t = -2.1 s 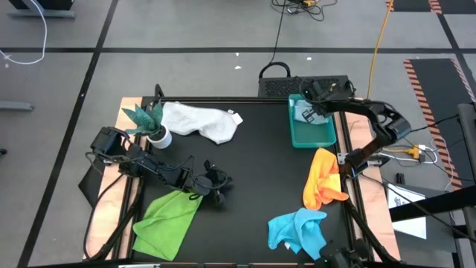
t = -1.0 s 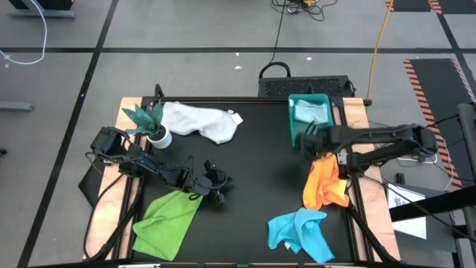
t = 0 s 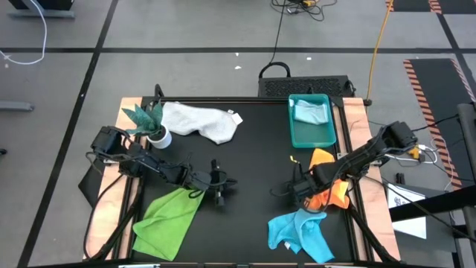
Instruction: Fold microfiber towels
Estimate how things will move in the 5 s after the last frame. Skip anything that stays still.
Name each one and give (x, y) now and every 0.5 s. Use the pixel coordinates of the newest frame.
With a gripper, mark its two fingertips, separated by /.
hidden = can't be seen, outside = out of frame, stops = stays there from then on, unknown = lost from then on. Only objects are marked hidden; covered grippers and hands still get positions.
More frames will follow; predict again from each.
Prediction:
orange microfiber towel: (324, 183) (291, 191) (277, 194) stops
left gripper: (237, 180)/(237, 182) (236, 195)/(235, 197) (230, 211)/(230, 214) (234, 209)/(231, 220) (247, 197)/(243, 215) (244, 191)/(246, 207) (237, 189)/(241, 203) (237, 185)/(244, 196) (238, 179)/(246, 190) (232, 183)/(237, 191) (227, 187)/(229, 191)
right gripper: (303, 196)/(307, 199) (267, 194)/(268, 197) (261, 193)/(262, 196) (261, 193)/(262, 196) (261, 193)/(262, 196) (261, 191)/(262, 194) (261, 188)/(262, 191) (261, 185)/(261, 187) (261, 183)/(261, 185) (261, 183)/(262, 186) (262, 187)/(263, 189)

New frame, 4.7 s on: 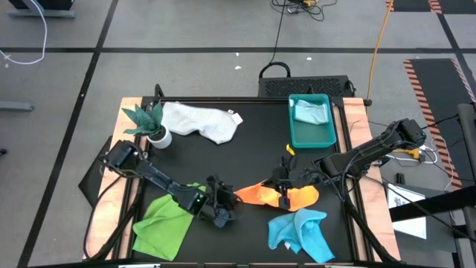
orange microfiber towel: (277, 195) (276, 191) (271, 191) (267, 190) (263, 190) (262, 191) (259, 194) (252, 201) (245, 209) (240, 208) (240, 196)
left gripper: (233, 188)/(235, 194) (224, 187)/(225, 190) (223, 184)/(224, 187) (222, 181)/(223, 184) (220, 179)/(222, 182) (219, 177)/(221, 180) (217, 179)/(218, 182) (210, 184)/(211, 187) (203, 188)/(204, 191) (201, 185)/(201, 188) (205, 171)/(206, 173)
right gripper: (261, 184)/(262, 186) (263, 188)/(264, 191) (256, 194)/(257, 198) (248, 200)/(250, 204) (240, 205)/(242, 211) (232, 209)/(236, 217) (234, 209)/(239, 218) (247, 203)/(250, 210) (261, 197)/(262, 201) (269, 186)/(269, 189) (269, 168)/(269, 171)

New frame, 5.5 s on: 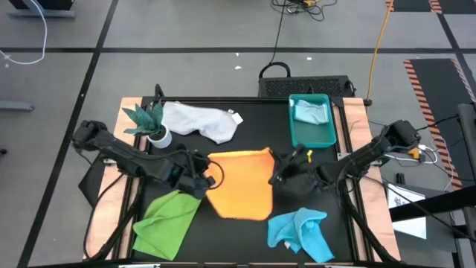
orange microfiber towel: (240, 184) (245, 189) (244, 204) (243, 185) (242, 170) stops
left gripper: (209, 156)/(210, 159) (208, 170)/(210, 173) (202, 191)/(202, 194) (208, 162)/(209, 165) (214, 143)/(215, 146) (216, 157)/(217, 160) (216, 152)/(218, 156) stops
right gripper: (270, 150)/(269, 153) (274, 173)/(273, 176) (284, 184)/(284, 187) (279, 162)/(279, 165) (274, 149)/(273, 151) (268, 165)/(268, 167) (270, 164)/(270, 167) (277, 170)/(278, 175) (275, 176)/(279, 188) (268, 179)/(274, 196) (262, 182)/(269, 197)

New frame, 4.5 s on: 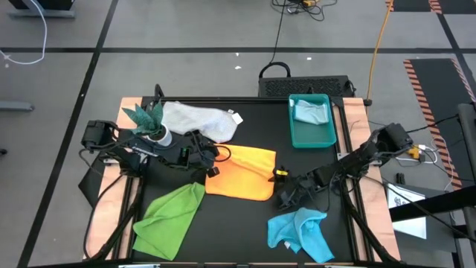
right gripper: (268, 179)/(274, 196) (262, 182)/(269, 197) (264, 189)/(267, 198) (268, 197)/(270, 201) (272, 200)/(274, 203) (275, 197)/(276, 201) (274, 193)/(275, 197) (277, 195)/(279, 200) (278, 197)/(280, 202) (276, 196)/(278, 200) (274, 190)/(276, 194)

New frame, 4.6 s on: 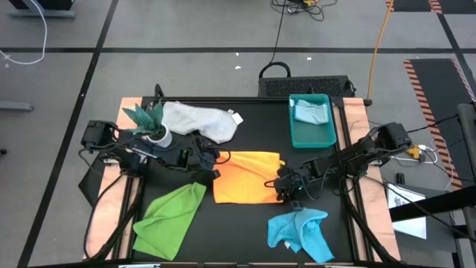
orange microfiber towel: (247, 177) (247, 177) (247, 176) (247, 176) (247, 177) (247, 178) (248, 180) (247, 190) (246, 194) (245, 188) (245, 188)
left gripper: (219, 154)/(220, 157) (219, 155)/(220, 158) (219, 156)/(220, 159) (219, 156)/(220, 159) (220, 157)/(221, 160) (222, 158)/(223, 160) (224, 160)/(224, 163) (223, 169)/(223, 173) (222, 167)/(222, 172) (224, 156)/(223, 161) (225, 156)/(223, 160)
right gripper: (276, 196)/(277, 199) (274, 189)/(276, 193) (272, 182)/(274, 187) (270, 177)/(273, 181) (271, 174)/(273, 178) (272, 172)/(273, 175) (272, 170)/(273, 172) (274, 178)/(275, 181) (274, 183)/(274, 186) (273, 180)/(274, 190) (272, 182)/(274, 191)

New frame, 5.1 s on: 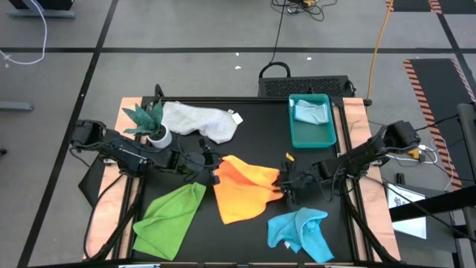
orange microfiber towel: (245, 188) (243, 170) (241, 151) (241, 159) (241, 174) (241, 174) (241, 171) (241, 170) (241, 172) stops
left gripper: (225, 156)/(223, 160) (225, 141)/(224, 144) (226, 126)/(226, 129) (222, 129)/(222, 132) (217, 136)/(217, 139) (214, 137)/(214, 140) (212, 137)/(212, 140) (210, 144)/(210, 147) (210, 161)/(210, 164) (210, 179)/(210, 182) (210, 177)/(210, 182)
right gripper: (271, 183)/(274, 191) (275, 165)/(276, 171) (278, 147)/(278, 151) (281, 143)/(280, 146) (284, 143)/(283, 145) (283, 141)/(282, 143) (282, 138)/(281, 141) (280, 144)/(279, 146) (277, 161)/(277, 164) (274, 178)/(274, 181) (277, 185)/(278, 192)

